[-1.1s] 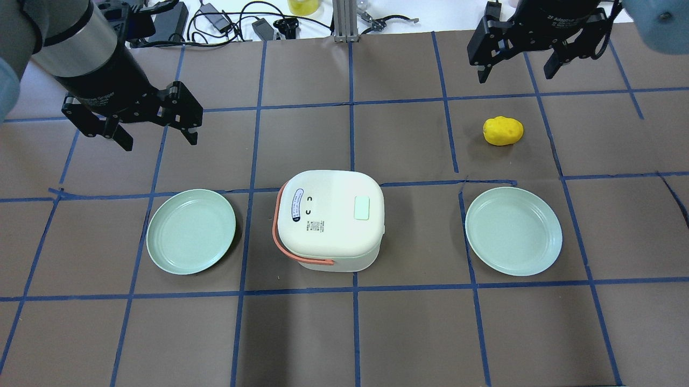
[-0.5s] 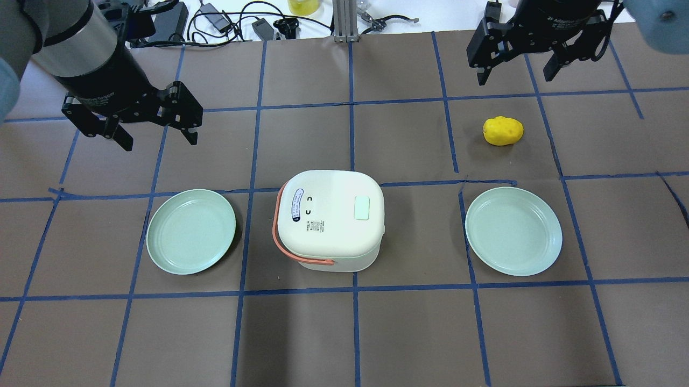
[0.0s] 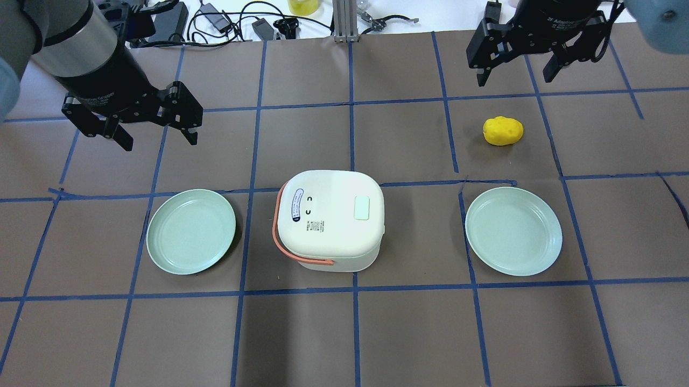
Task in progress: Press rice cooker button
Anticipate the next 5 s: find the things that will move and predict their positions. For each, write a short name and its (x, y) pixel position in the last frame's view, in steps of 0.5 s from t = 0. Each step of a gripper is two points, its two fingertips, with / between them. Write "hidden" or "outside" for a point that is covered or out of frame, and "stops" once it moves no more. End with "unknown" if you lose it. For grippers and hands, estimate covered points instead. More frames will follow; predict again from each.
robot's right gripper: (483, 80)/(544, 77) (482, 81)/(543, 77) (480, 87)/(529, 84) (460, 111)/(468, 111) (409, 161)/(410, 161) (379, 194)/(379, 194) (369, 203)/(369, 203) stops

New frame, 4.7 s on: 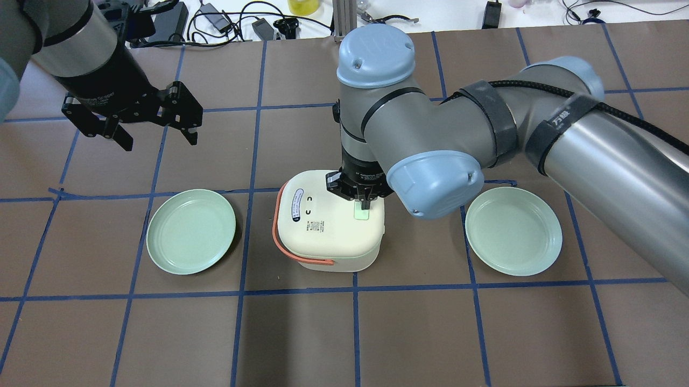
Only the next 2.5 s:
robot's right gripper: (366, 204)/(366, 204) (367, 209)/(367, 209) (366, 190)/(374, 190) (385, 121)/(436, 119) (445, 79)/(504, 78) (457, 74)/(518, 74)

